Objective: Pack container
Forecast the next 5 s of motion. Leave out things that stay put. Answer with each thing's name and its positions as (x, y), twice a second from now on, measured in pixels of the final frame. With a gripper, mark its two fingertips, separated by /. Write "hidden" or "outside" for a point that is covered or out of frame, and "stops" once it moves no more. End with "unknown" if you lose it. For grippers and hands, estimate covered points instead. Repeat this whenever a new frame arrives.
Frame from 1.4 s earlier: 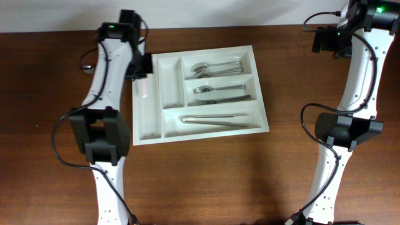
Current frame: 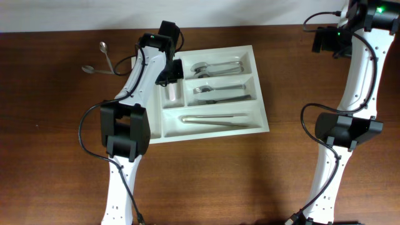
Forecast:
robot's left gripper: (170, 82)/(172, 82) (170, 85)/(172, 85) (169, 88)/(178, 86) (165, 81)/(180, 79) (154, 54)/(184, 48) (114, 50)/(135, 29) (99, 64)/(111, 39) (87, 87)/(92, 63) (90, 82)/(94, 59) (94, 76)/(97, 63) (97, 89)/(100, 77)

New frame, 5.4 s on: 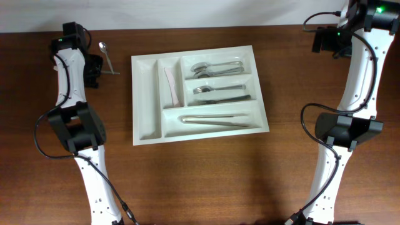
small metal spoon: (99, 71) (99, 71) (99, 70) (100, 69) (101, 78) (96, 86) hidden hidden hidden (94, 86) (93, 86)
robot's left gripper: (97, 89)/(100, 73) (103, 76)/(109, 58) (107, 69)/(115, 51) (105, 64)/(114, 47) (102, 75)/(113, 57) (102, 86)/(113, 68) (96, 85)/(111, 69) (91, 82)/(109, 66) (76, 87)/(94, 73) (84, 92)/(101, 80) (86, 90)/(96, 81)

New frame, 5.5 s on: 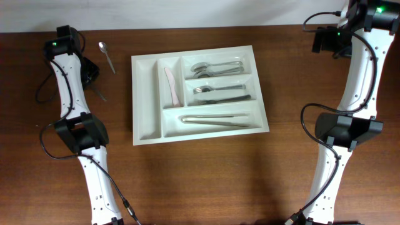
small metal spoon: (92, 86) (92, 86) (93, 86) (93, 87) (93, 87) (96, 91) (103, 95) (107, 97) (108, 97) (109, 95) (109, 93)
robot's left gripper: (86, 90)/(95, 81) (91, 85)/(91, 85) (92, 86)/(93, 85) (90, 91)/(101, 79) (86, 85)/(98, 71) (80, 84)/(86, 76) (78, 84)/(84, 78) (85, 91)/(93, 82) (102, 92)/(111, 82) (106, 90)/(109, 87) (107, 89)/(107, 89)

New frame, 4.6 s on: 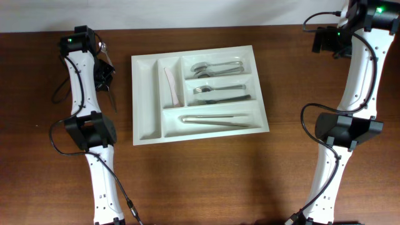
small metal spoon: (109, 94) (109, 93) (103, 78) (126, 77) (136, 84) (144, 91) (146, 96) (150, 96) stops
robot's left gripper: (106, 90)/(108, 88) (107, 89)/(107, 88) (102, 66)/(102, 66) (138, 64)/(138, 64) (149, 79)/(150, 79) (146, 81)/(146, 81) (147, 87)/(147, 87) (139, 88)/(155, 82) (139, 81)/(154, 74) (125, 69)/(141, 59) (99, 43)/(115, 23)

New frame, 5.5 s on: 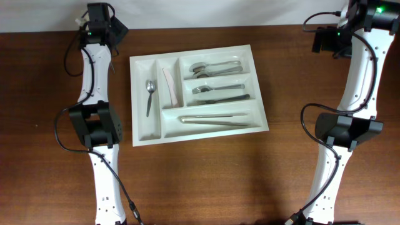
robot's left gripper: (102, 47)/(118, 28) (109, 50)/(126, 32) (109, 57)/(125, 39) (107, 64)/(124, 46) (108, 51)/(124, 33) (105, 40)/(123, 23) (100, 46)/(118, 29) (102, 54)/(120, 38) (108, 53)/(111, 50) (105, 55)/(111, 50) (101, 58)/(113, 48)

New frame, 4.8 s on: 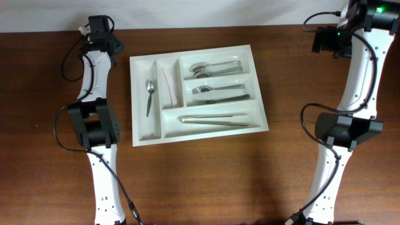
robot's left gripper: (102, 55)/(114, 46) (95, 68)/(107, 58) (95, 63)/(110, 53) (103, 55)/(118, 46) (103, 56)/(119, 49) (105, 55)/(116, 50) (107, 54)/(111, 52) (105, 54)/(124, 49) (108, 52)/(119, 50) (112, 51)/(112, 51) (111, 54)/(111, 54)

